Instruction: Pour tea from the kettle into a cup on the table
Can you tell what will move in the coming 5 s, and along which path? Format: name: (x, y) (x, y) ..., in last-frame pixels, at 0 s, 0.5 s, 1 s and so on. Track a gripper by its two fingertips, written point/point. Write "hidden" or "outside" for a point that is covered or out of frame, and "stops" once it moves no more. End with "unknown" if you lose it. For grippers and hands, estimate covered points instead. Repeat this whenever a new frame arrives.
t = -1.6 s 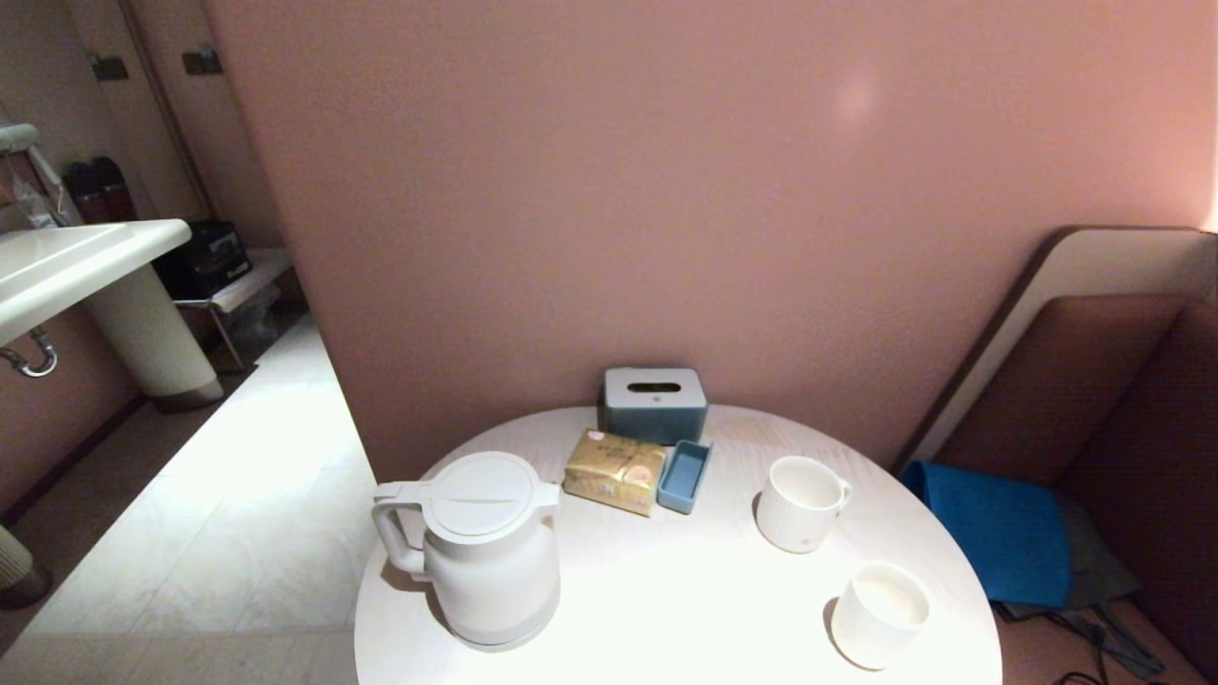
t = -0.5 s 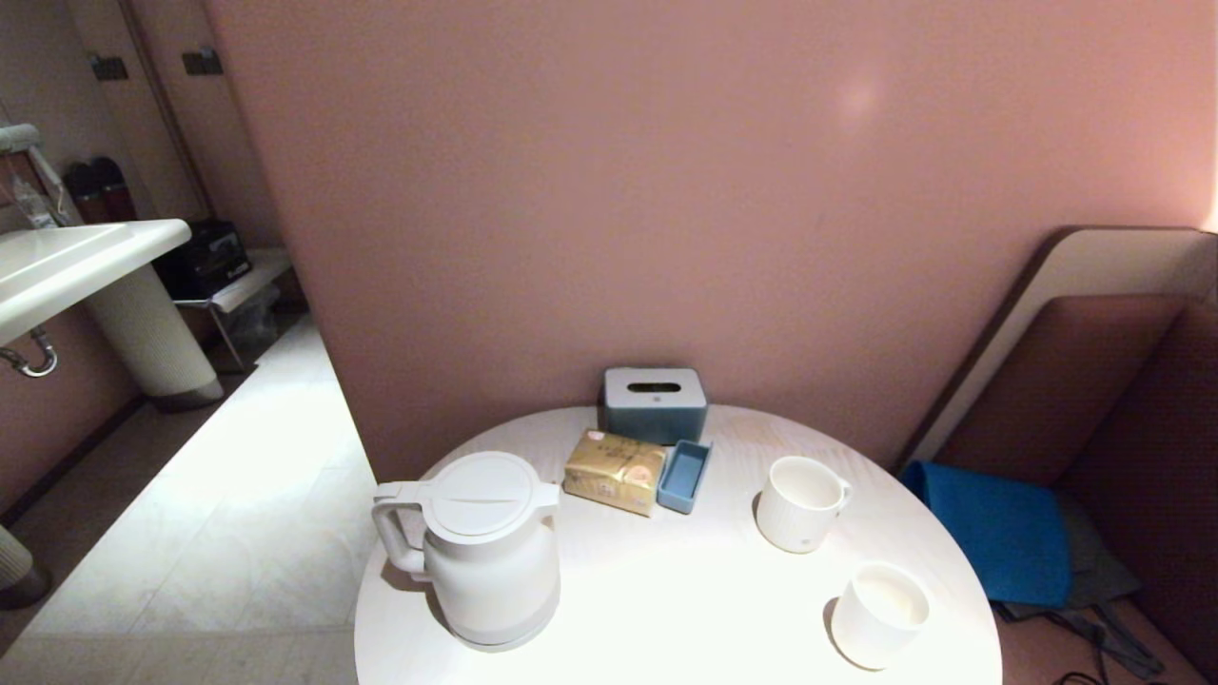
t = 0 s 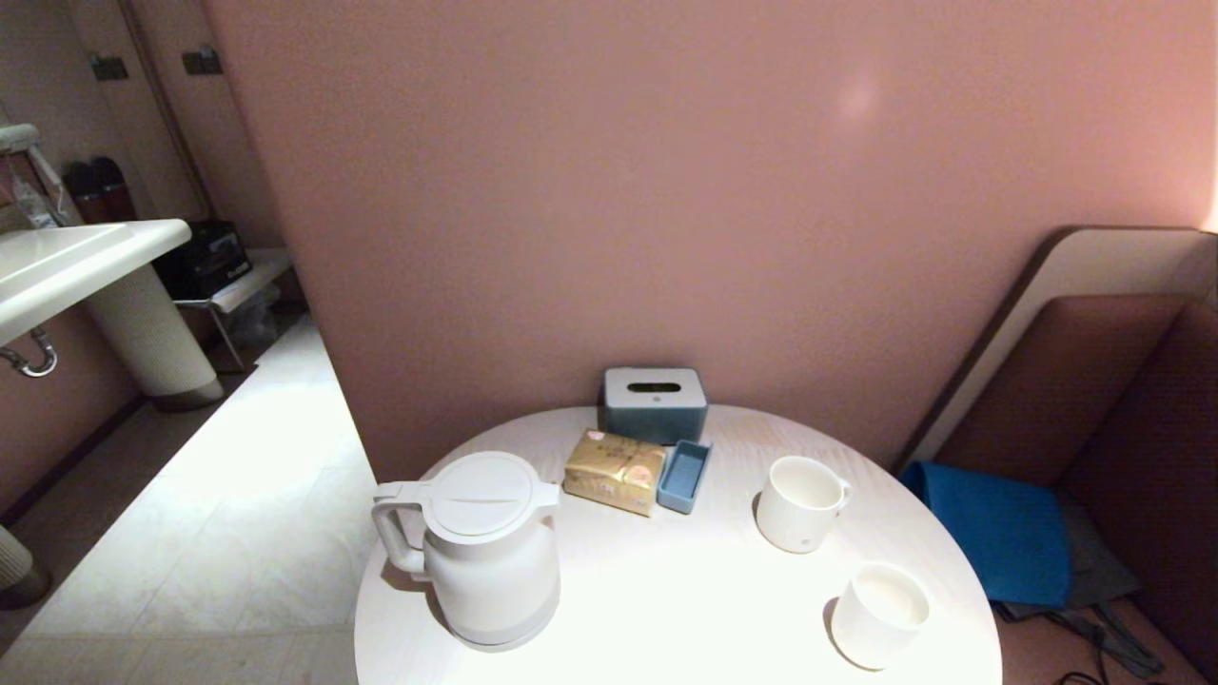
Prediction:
robot's left gripper: outside outside outside outside (239, 676)/(243, 677) (312, 611)/(315, 612) (360, 583)/(364, 584) (343, 562)/(387, 571) (335, 537)/(404, 549) (333, 546)/(410, 553) (335, 515)/(416, 519)

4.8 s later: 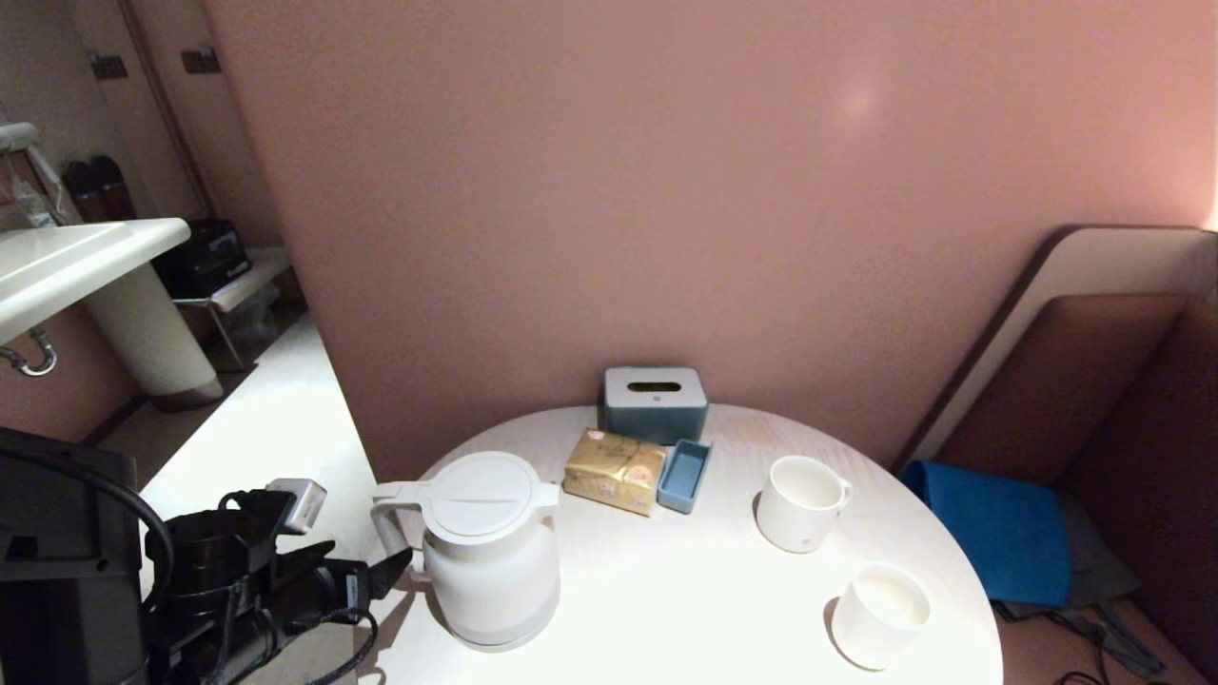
white kettle: (485, 546) (485, 546) (485, 546) (485, 546) (484, 546) (479, 546) (485, 536) (493, 521) (516, 498) (585, 467) (677, 443)
robot's left gripper: (333, 530)/(413, 535) (340, 501)/(420, 504) (351, 486)/(431, 490) (355, 480)/(435, 484) (374, 482)/(415, 484) (397, 489)/(411, 490) (423, 478)/(438, 479) (416, 443)/(431, 444) (420, 415)/(436, 416) (489, 368)/(506, 371) (574, 334)/(593, 337)

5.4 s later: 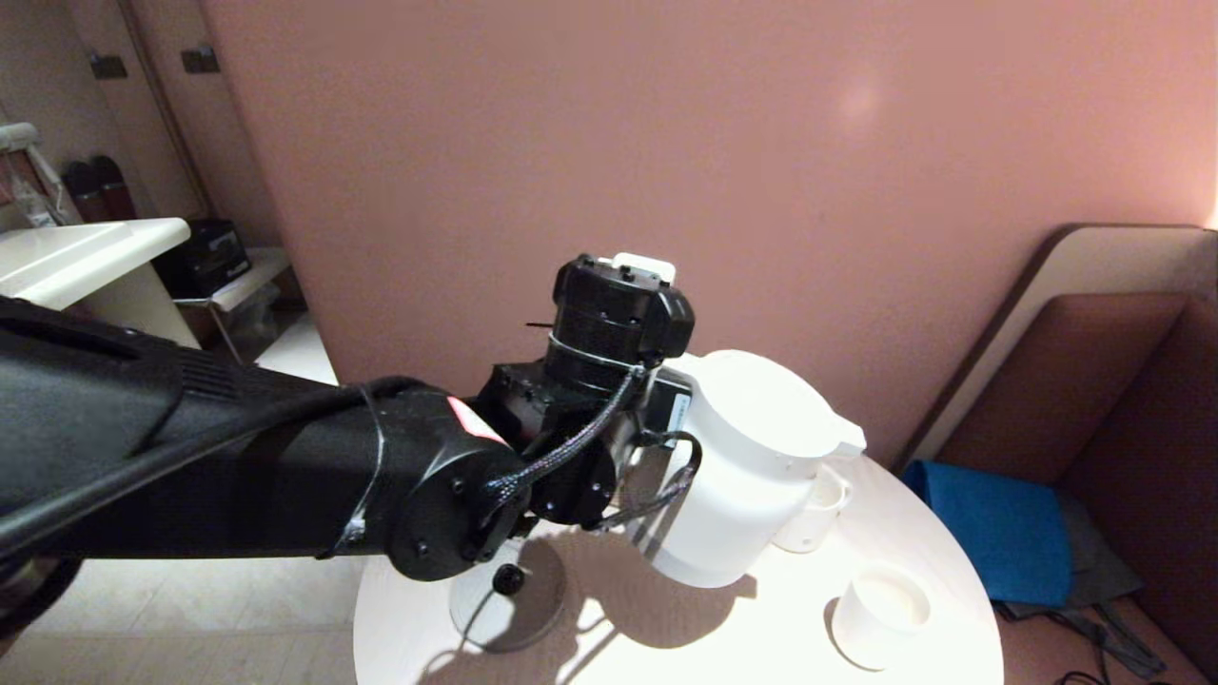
white kettle: (742, 466) (778, 480) (794, 498) (808, 516) (808, 513) (807, 508) (801, 514) (797, 518) (794, 529) (798, 519) (802, 513)
robot's left gripper: (634, 345)/(653, 350) (691, 352)/(709, 359) (723, 362)/(741, 370) (737, 379)/(754, 388) (734, 383)/(751, 392) (741, 381)/(757, 390) (743, 389)/(759, 398) (745, 394)/(760, 404) (750, 408)/(764, 418) (760, 396)/(774, 407) (767, 393)/(780, 405)

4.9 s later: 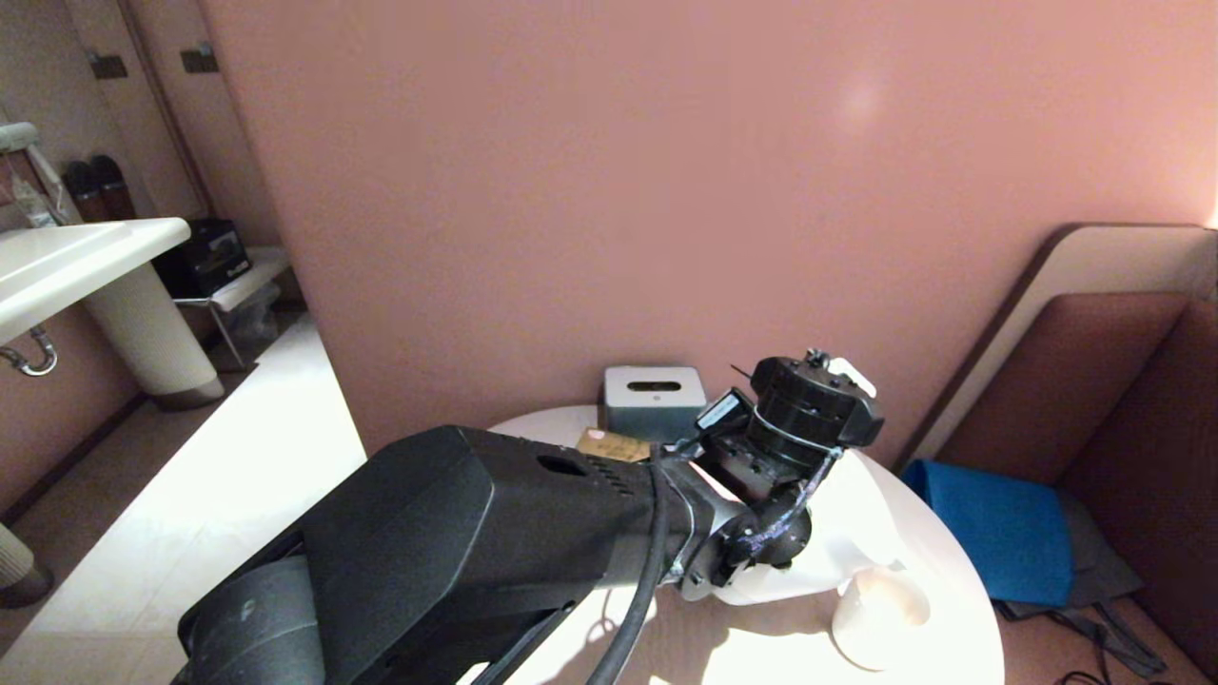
robot's left gripper: (767, 393)/(781, 405) (777, 385)/(789, 398) (782, 388)/(793, 402) (784, 387)/(794, 401) (786, 383)/(796, 397) (791, 378)/(800, 393) (795, 380)/(804, 395) stops

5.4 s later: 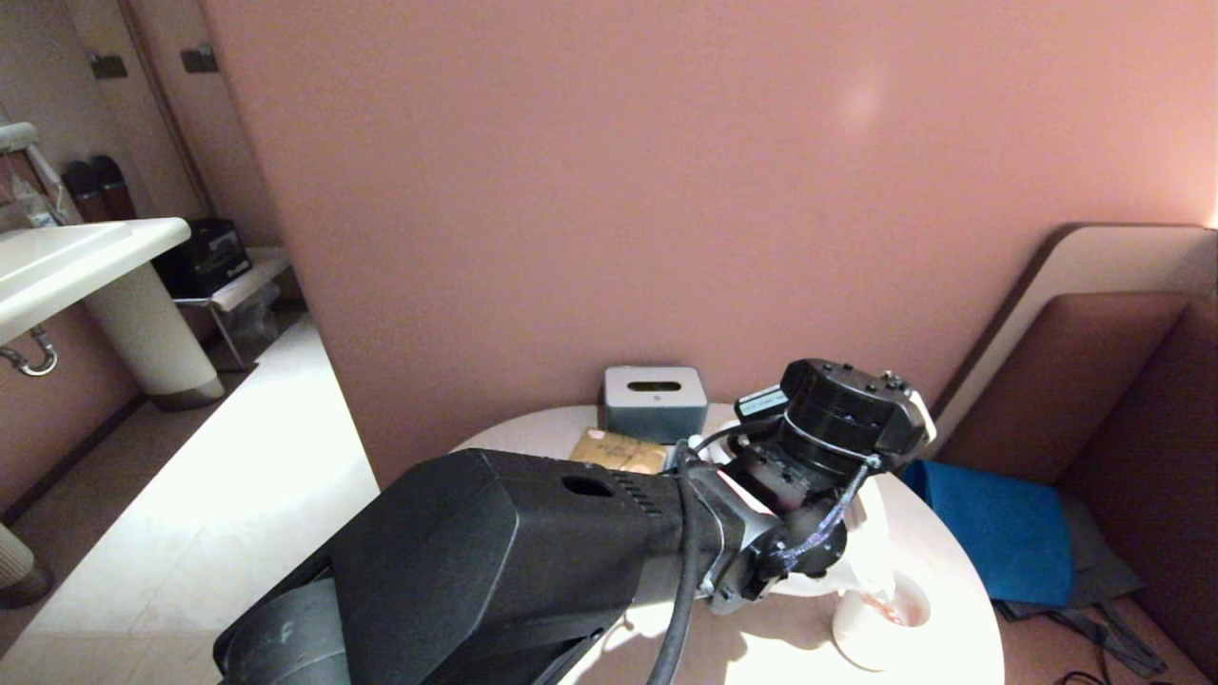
white kettle: (814, 508) (816, 508) (816, 502) (800, 506) (747, 498) (685, 482) (580, 470) (506, 476) (495, 503) (500, 521) (504, 530)
robot's left gripper: (800, 388)/(808, 403) (803, 389)/(811, 404) (798, 381)/(809, 395) (767, 387)/(779, 400) (699, 378)/(714, 388) (596, 365)/(614, 370) (480, 379)/(498, 379) (393, 404)/(411, 402) (381, 436)/(399, 432) (400, 443)/(416, 439) (404, 470)/(420, 466)

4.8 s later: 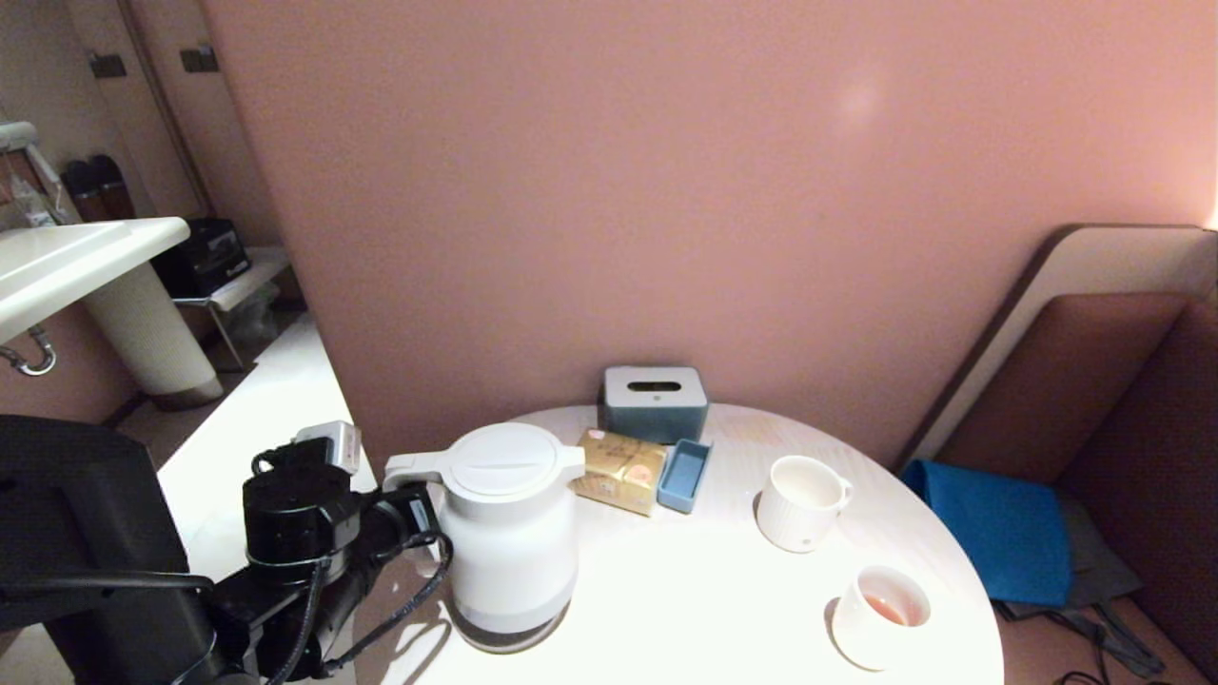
white kettle: (504, 527) (502, 533) (495, 539) (500, 543) (495, 546) (491, 550) stops
robot's left gripper: (405, 460)/(421, 456) (405, 475)/(421, 472) (404, 503)/(420, 500) (404, 490)/(420, 488) (401, 487)/(417, 485) (402, 499)/(417, 497) (381, 510)/(424, 506) (357, 534)/(431, 528) (327, 555)/(418, 547) (289, 520)/(393, 512) (181, 505)/(318, 520)

